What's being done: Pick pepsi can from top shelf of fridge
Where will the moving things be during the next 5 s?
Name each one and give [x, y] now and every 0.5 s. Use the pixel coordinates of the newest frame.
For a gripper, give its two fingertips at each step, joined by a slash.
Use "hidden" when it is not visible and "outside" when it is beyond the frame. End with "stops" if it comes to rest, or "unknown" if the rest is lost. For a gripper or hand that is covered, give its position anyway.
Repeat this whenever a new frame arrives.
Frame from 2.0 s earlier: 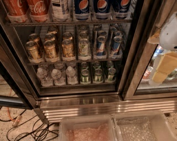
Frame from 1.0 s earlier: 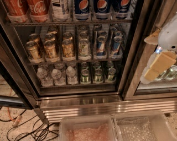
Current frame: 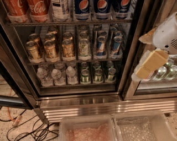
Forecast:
robot gripper: [134, 78]/[139, 39] [115, 68]/[129, 36] [103, 57]/[122, 31] [99, 54]/[120, 31] [95, 51]/[118, 31] [91, 47]/[117, 29] [90, 40]/[118, 24] [89, 36]/[118, 21] [86, 33]/[116, 19] [85, 30]/[115, 18] [87, 28]/[118, 17]

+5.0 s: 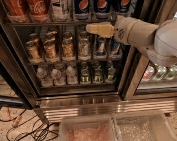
robot gripper: [87, 28]/[118, 17] [88, 28]/[120, 14] [87, 29]/[118, 13] [85, 27]/[117, 10] [84, 25]/[116, 7] [83, 24]/[115, 5] [84, 22]/[114, 4] [84, 21]/[112, 5] [84, 19]/[110, 5] [85, 18]/[111, 4] [87, 17]/[112, 3]

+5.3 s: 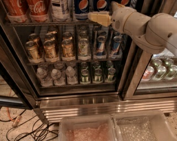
blue Pepsi can: [102, 6] [102, 6] [101, 6] [101, 6] [101, 5] [101, 5] [101, 5] [100, 4] [100, 2] [100, 1] [101, 0]
robot gripper: [89, 16]/[113, 2] [91, 13]/[112, 2] [92, 11]/[111, 1] [91, 10]/[111, 1] [92, 10]/[111, 1] [92, 9]/[111, 1] [92, 8]/[110, 1] [92, 7]/[110, 0] [92, 5]/[110, 0] [92, 3]/[110, 0] [93, 2]/[110, 0]

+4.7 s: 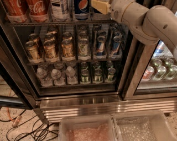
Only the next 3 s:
blue Pepsi can: [100, 1] [101, 0] [102, 1] [102, 6] [101, 16] [103, 23] [105, 29]
robot gripper: [92, 2]/[110, 0] [93, 2]/[111, 0] [93, 3]/[112, 0] [93, 9]/[112, 3] [92, 21]/[111, 13] [93, 29]/[113, 21] [95, 35]/[116, 26]

